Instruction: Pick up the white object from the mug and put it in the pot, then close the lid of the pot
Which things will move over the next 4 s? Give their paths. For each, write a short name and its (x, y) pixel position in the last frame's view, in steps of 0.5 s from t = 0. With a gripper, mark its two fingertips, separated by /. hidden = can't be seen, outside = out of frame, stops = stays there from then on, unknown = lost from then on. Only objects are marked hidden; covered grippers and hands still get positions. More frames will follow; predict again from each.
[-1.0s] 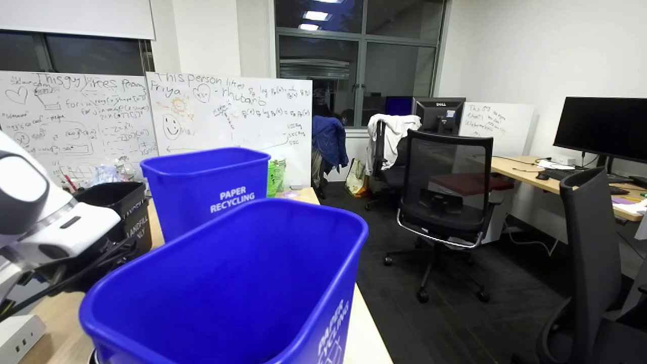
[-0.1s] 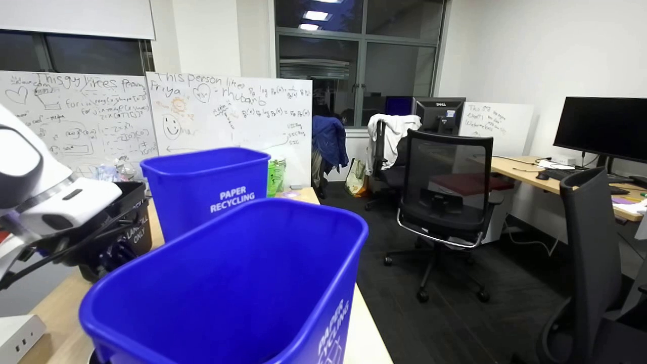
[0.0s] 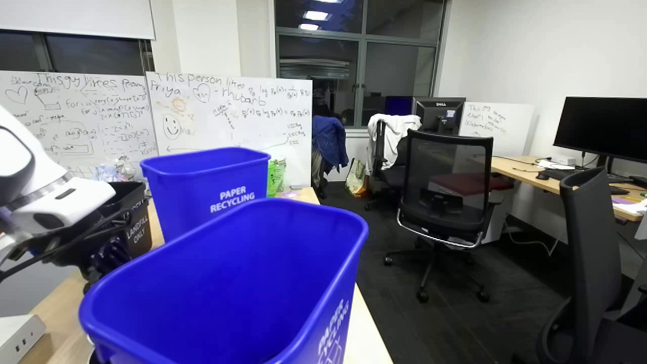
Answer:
glass pot lid: (127, 362) (113, 357) (115, 359) (119, 362) hidden hidden hidden hidden hidden
black robot gripper: (125, 326)/(142, 311) (108, 334)/(120, 324) (101, 347)/(111, 338) (105, 359)/(116, 351) (120, 356)/(131, 348) (134, 346)/(147, 335) (135, 336)/(153, 321) (136, 327)/(158, 310) (136, 325)/(158, 307)

